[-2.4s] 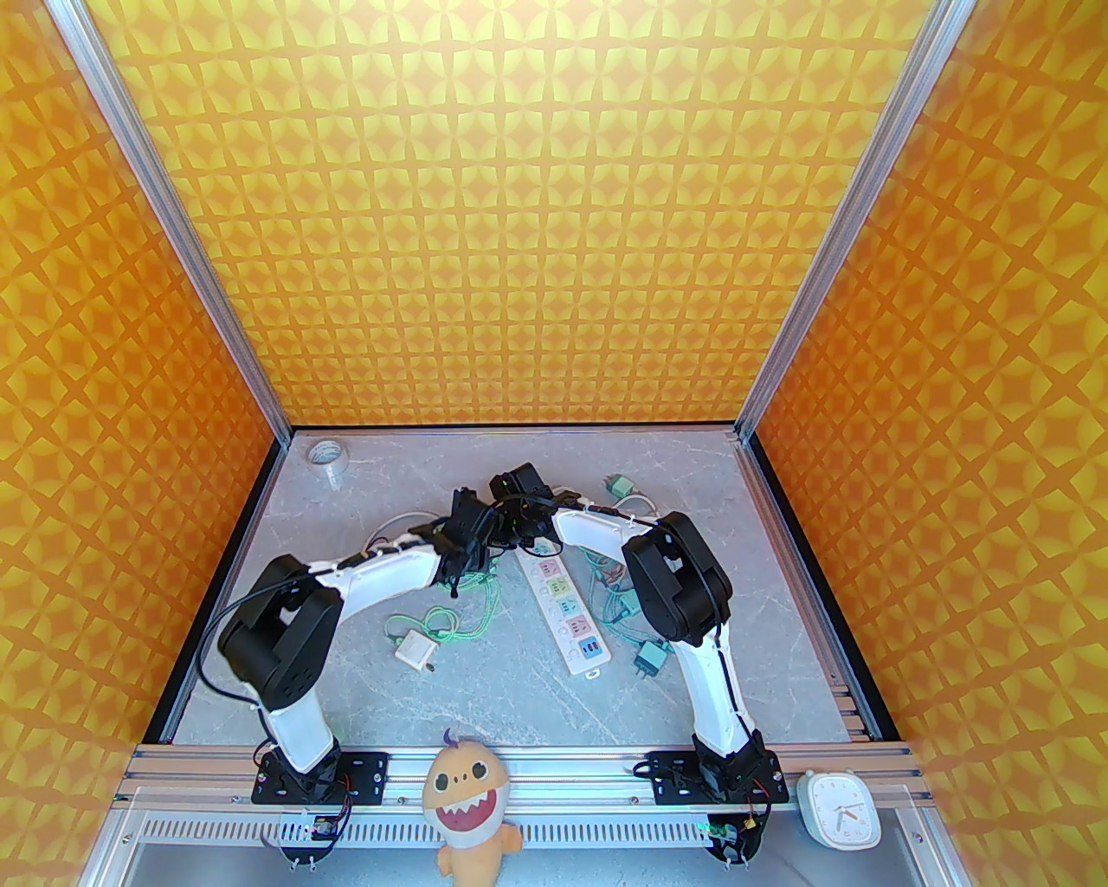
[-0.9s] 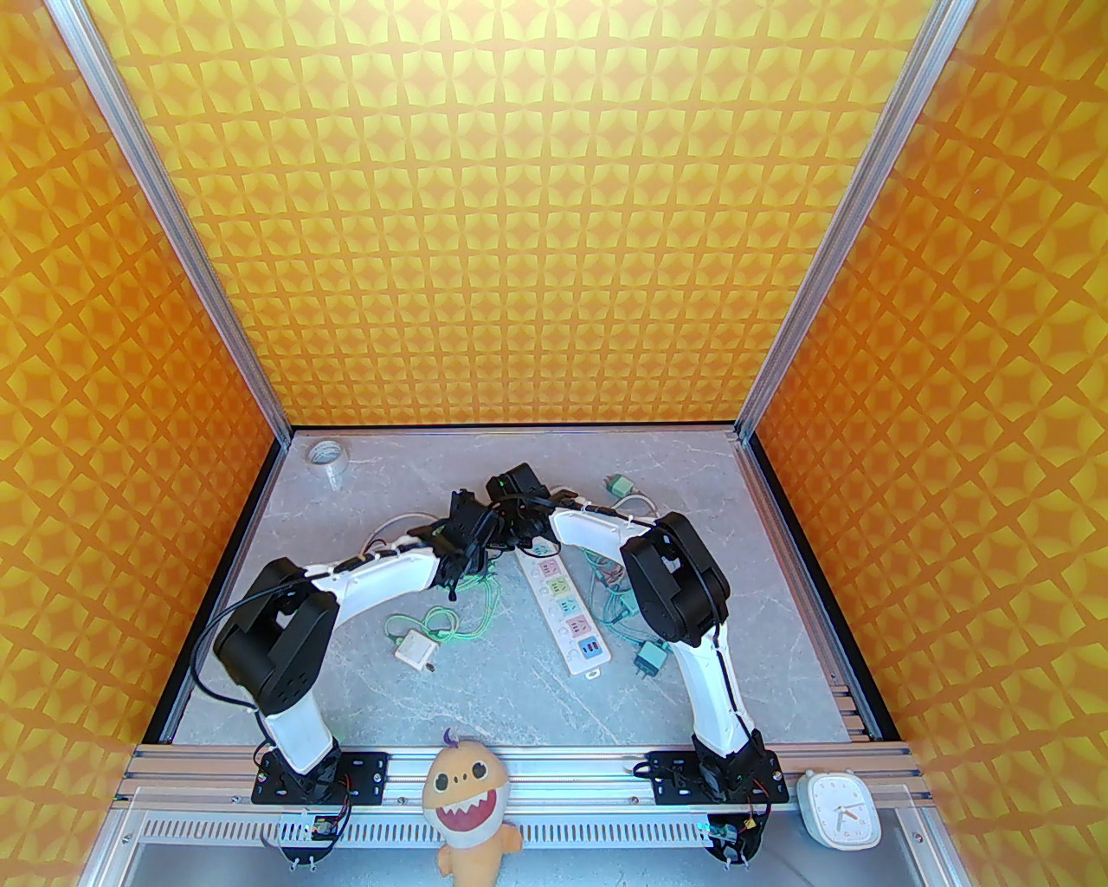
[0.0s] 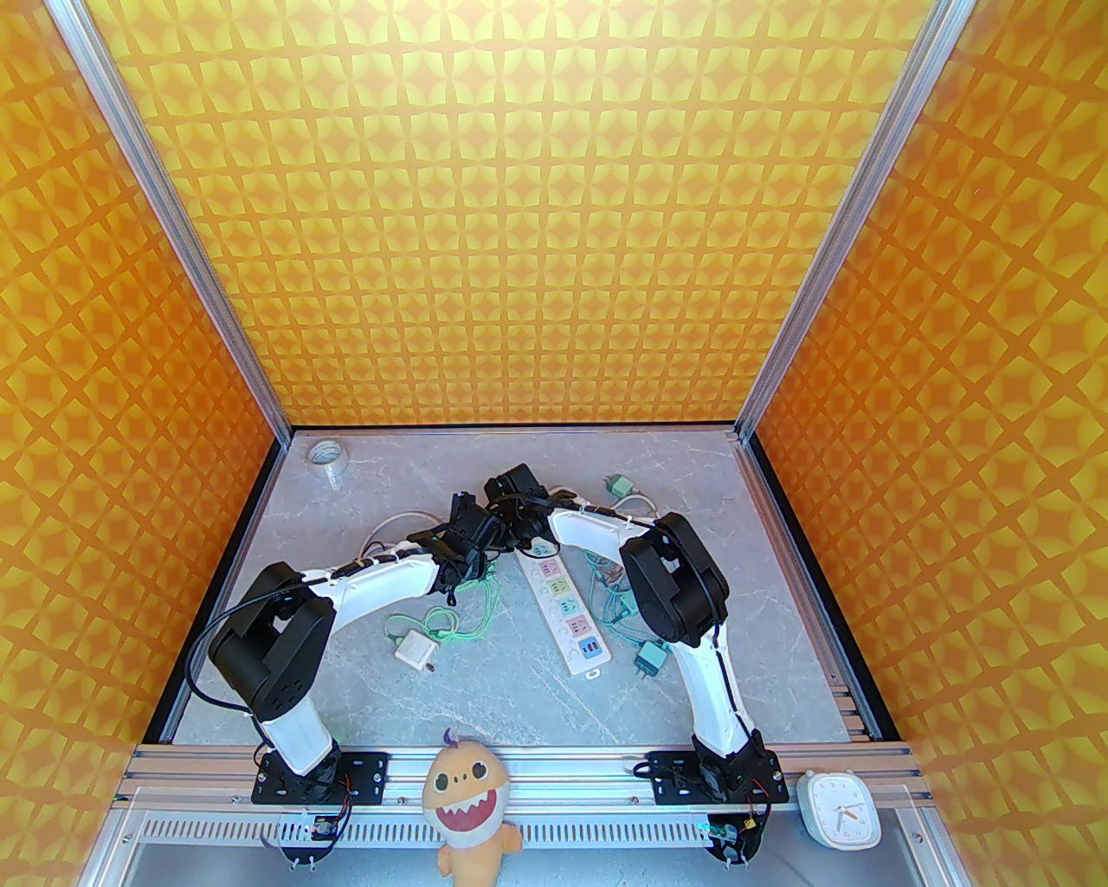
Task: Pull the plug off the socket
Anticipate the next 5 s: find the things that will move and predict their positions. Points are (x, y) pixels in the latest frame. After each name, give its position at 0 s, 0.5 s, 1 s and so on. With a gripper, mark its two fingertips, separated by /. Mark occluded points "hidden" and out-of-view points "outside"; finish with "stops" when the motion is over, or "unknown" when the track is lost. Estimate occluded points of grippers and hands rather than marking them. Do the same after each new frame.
left gripper: (480, 563)/(469, 549) (481, 563)/(471, 549) (482, 563)/(472, 549) (486, 560)/(476, 546) (488, 562)/(478, 548) (457, 575)/(447, 560) (404, 592)/(395, 576) (365, 609)/(355, 593) (354, 616)/(343, 601) (359, 608)/(349, 591) (374, 598)/(363, 578)

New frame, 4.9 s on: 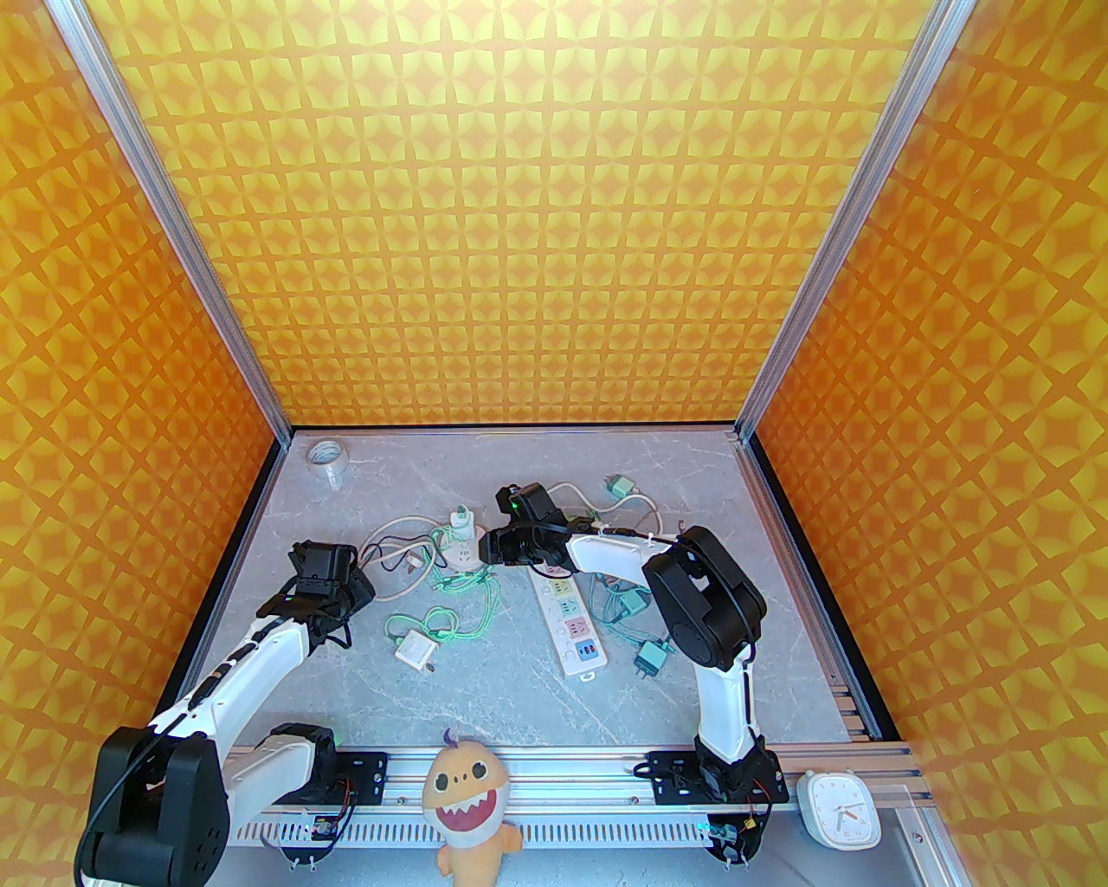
round pink socket: (462, 549) (462, 549) (464, 549) (465, 549) (465, 549) (461, 549) (461, 549) (469, 548) (478, 545) (486, 539) (490, 538)
left gripper: (371, 599)/(360, 580) (388, 593)/(376, 568) (441, 547)/(436, 518) (434, 563)/(428, 535) (428, 575)/(421, 547) (423, 581)/(416, 552) (427, 582)/(421, 553) (440, 582)/(433, 555) (456, 576)/(449, 550) (476, 555)/(471, 531) (483, 548)/(478, 525)
right gripper: (481, 560)/(481, 535) (480, 560)/(480, 535) (485, 561)/(485, 537) (480, 548)/(473, 526) (474, 547)/(465, 527) (466, 548)/(458, 530) (465, 546)/(456, 527) (476, 549)/(467, 529) (485, 550)/(476, 529) stops

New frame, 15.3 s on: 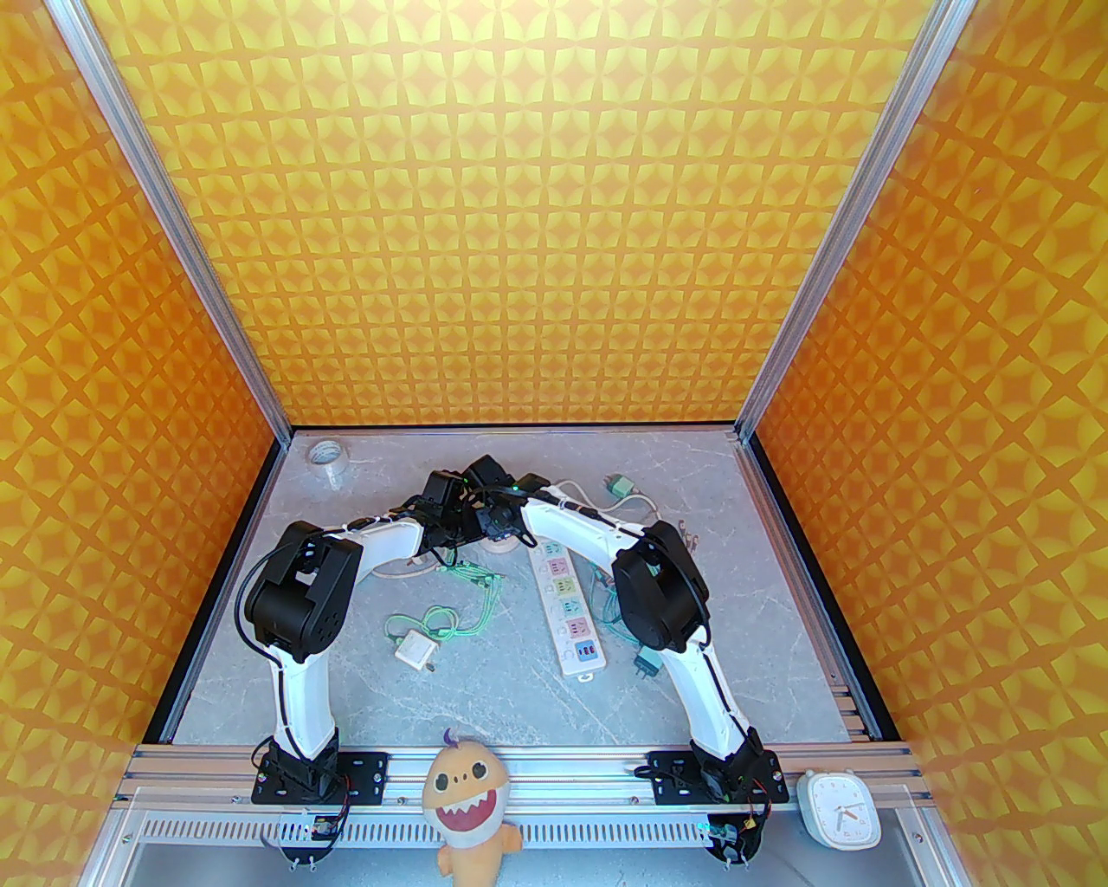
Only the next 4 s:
pale plug with green cable: hidden hidden hidden (514, 494) (514, 500) (523, 509) (523, 514) stops
right gripper: (488, 534)/(474, 509) (500, 520)/(486, 500) (511, 506)/(497, 491) (519, 497)/(503, 487) (524, 497)/(502, 493) (537, 506)/(512, 509) (542, 517)/(518, 527) (546, 525)/(522, 537) (553, 536)/(530, 548)

